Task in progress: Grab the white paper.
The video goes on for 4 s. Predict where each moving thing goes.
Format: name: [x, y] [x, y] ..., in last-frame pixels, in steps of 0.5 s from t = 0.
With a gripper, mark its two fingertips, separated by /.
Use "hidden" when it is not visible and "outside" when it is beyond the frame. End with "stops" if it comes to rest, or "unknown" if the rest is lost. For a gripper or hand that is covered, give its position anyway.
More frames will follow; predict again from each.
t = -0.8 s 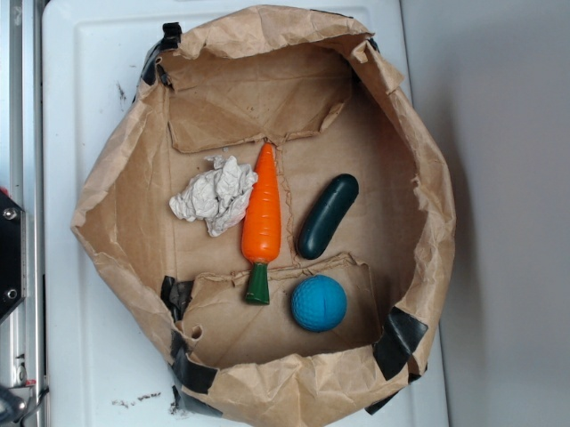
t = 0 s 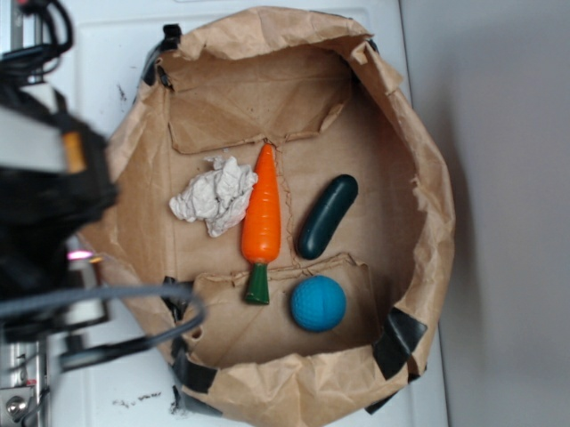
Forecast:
crumpled white paper: [216, 196] [216, 196] [216, 196] [216, 196] [216, 196] [217, 195] [228, 193] [231, 189] [226, 178]
orange toy carrot: [262, 224] [262, 224] [262, 224] [262, 224] [262, 224] [263, 224] [274, 225] [280, 227] [267, 228]
black robot gripper: [58, 200]/[58, 258] [150, 175]/[187, 201] [198, 163]/[258, 169] [181, 169]/[240, 175] [186, 178]/[242, 183] [198, 184]/[249, 190] [220, 182]/[264, 188] [227, 180]/[264, 185] [227, 164]/[263, 165]

